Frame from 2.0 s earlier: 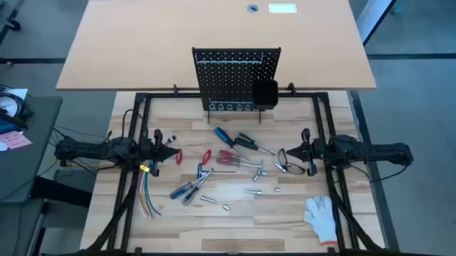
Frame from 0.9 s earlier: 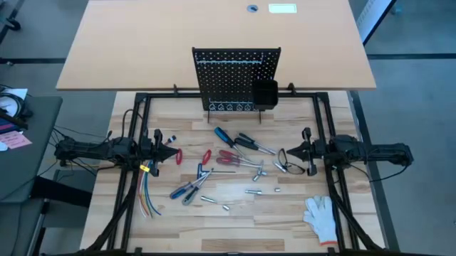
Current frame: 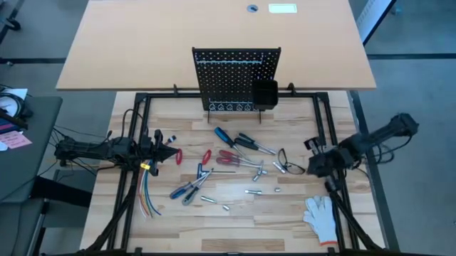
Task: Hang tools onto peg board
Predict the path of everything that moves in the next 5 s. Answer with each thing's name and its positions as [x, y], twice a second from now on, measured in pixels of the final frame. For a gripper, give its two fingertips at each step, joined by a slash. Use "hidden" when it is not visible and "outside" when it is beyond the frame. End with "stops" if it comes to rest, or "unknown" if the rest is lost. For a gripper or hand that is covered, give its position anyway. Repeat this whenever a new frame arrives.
short silver socket: [277, 190] [277, 190] [277, 190] [277, 190] [277, 190] [277, 190] [266, 195] [249, 127] hidden hidden hidden
robot's right gripper: [305, 175]/[305, 174] [271, 181]/[270, 176] [277, 204]/[277, 194] [277, 195]/[278, 184] [278, 195]/[278, 187] [276, 194]/[276, 190] [265, 196]/[264, 194] [246, 123]/[248, 121] [259, 98]/[261, 96] stops

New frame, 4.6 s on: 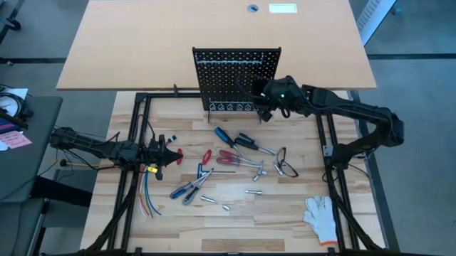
long silver socket: [253, 192] [253, 192] [253, 192] [253, 192] [252, 192] [252, 193] [252, 192] [253, 189] [253, 188] [253, 188] [254, 173]
robot's right gripper: [262, 97]/[264, 94] [261, 97]/[264, 94] [258, 99]/[264, 91] [256, 134]/[258, 126] [262, 194]/[262, 185] [258, 201]/[257, 192] [257, 194]/[257, 190] [258, 192]/[258, 188] [261, 191]/[261, 187] [258, 193]/[258, 185] [258, 188]/[258, 186]

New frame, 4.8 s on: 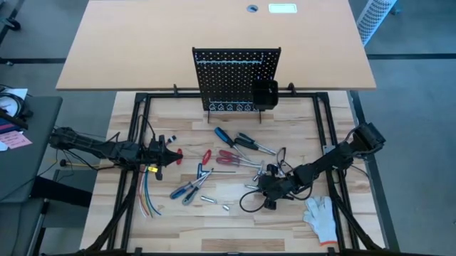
long silver socket: [253, 187] [257, 153] [260, 118] [262, 91] [260, 91] hidden hidden [266, 93] stops
robot's right gripper: [258, 188]/[258, 185] [250, 186]/[250, 183] [257, 117]/[260, 115] [265, 98]/[268, 96] [264, 100]/[266, 98] [261, 99]/[268, 93] [256, 101]/[262, 94] [256, 128]/[260, 118] [267, 166]/[270, 157] [266, 179]/[268, 171] [265, 180]/[267, 172]

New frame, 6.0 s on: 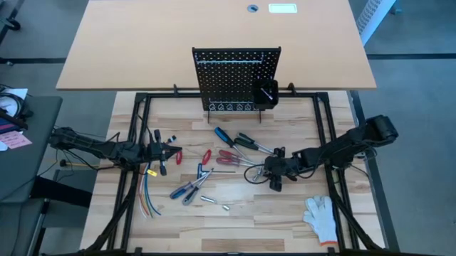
short silver socket: [264, 173] [258, 171] [259, 134] hidden hidden hidden hidden [264, 94] stops
robot's right gripper: [264, 176]/[265, 170] [261, 177]/[262, 175] [251, 131]/[253, 128] [260, 90]/[262, 89] [263, 95]/[265, 93] [261, 97]/[268, 89] [262, 125]/[267, 116] [275, 189]/[279, 179] [278, 182]/[284, 172] [277, 177]/[283, 171] [277, 178]/[278, 177]

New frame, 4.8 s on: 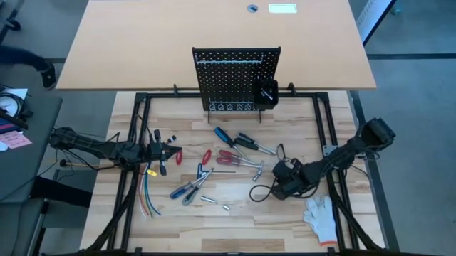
long silver socket: hidden hidden hidden hidden hidden [255, 143] [256, 92] hidden hidden hidden [263, 100]
robot's right gripper: [278, 178]/[278, 177] [281, 177]/[281, 177] [278, 182]/[284, 175] [274, 177]/[279, 173] [268, 176]/[269, 175] [255, 139]/[257, 137] [265, 101]/[268, 100] [268, 101]/[271, 99] [265, 101]/[271, 96] [262, 112]/[267, 105] [266, 179]/[267, 170]

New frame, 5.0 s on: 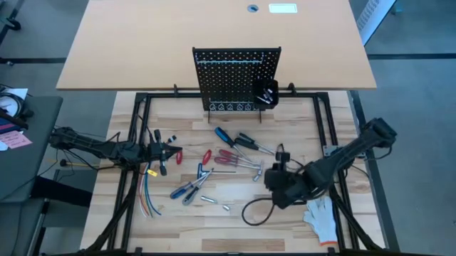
short silver socket: [256, 178] hidden hidden hidden hidden hidden hidden [253, 175] [256, 137] [259, 99] hidden
robot's right gripper: [266, 179]/[267, 170] [259, 188]/[257, 177] [257, 186]/[254, 178] [254, 186]/[252, 178] [258, 183]/[264, 176] [259, 182]/[264, 177] [262, 180]/[263, 177] [258, 183]/[259, 180] [256, 131]/[259, 128] [260, 102]/[263, 100] [259, 99]/[262, 97]

